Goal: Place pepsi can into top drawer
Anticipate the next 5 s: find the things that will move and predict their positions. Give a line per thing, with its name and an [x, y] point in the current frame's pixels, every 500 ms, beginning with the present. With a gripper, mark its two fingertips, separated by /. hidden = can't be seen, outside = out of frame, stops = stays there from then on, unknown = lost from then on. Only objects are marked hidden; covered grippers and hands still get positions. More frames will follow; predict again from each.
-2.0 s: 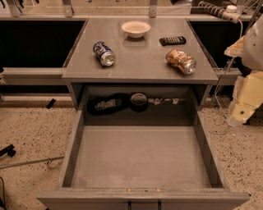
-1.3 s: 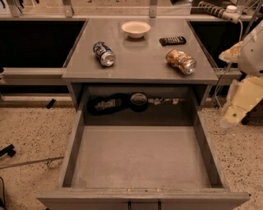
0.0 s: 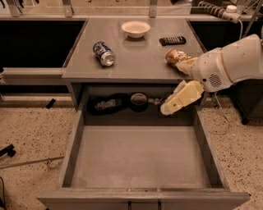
robot gripper with yellow fingers: [164, 110]/[177, 65] [142, 105]/[163, 64] [119, 100]/[149, 62] [117, 92]/[151, 57] [114, 91]/[148, 56] [104, 84]/[137, 51] [96, 76]/[127, 45] [98, 70]/[128, 40] [98, 70]/[129, 40] [97, 71]/[126, 41] [96, 71]/[123, 42]

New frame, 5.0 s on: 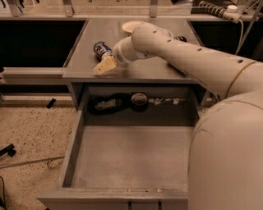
blue pepsi can: [104, 53] [104, 53] [104, 53] [104, 53] [104, 53] [104, 53] [105, 53] [108, 50] [120, 40] [137, 28] [149, 29]
robot gripper with yellow fingers: [96, 71]/[123, 42] [92, 71]/[119, 45] [90, 71]/[116, 47] [90, 68]/[116, 48] [89, 66]/[115, 48] [89, 64]/[114, 49] [94, 61]/[111, 51] [97, 58]/[114, 48] [111, 50]/[127, 39] [130, 40]/[144, 27] [145, 41]/[157, 27]

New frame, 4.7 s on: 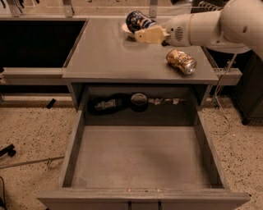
blue pepsi can: [142, 24] [152, 31] [152, 36] [151, 44] [161, 61] [167, 75] [164, 77] [157, 97] [153, 114] [149, 128] [143, 139]
robot gripper with yellow fingers: [137, 36]/[150, 23] [149, 43]/[160, 30] [149, 48]/[160, 34] [149, 55]/[159, 42] [158, 73]/[168, 59] [164, 87]/[173, 73] [161, 89]/[171, 74] [158, 110]/[166, 95] [155, 126]/[162, 111] [151, 139]/[158, 124] [145, 151]/[152, 135]

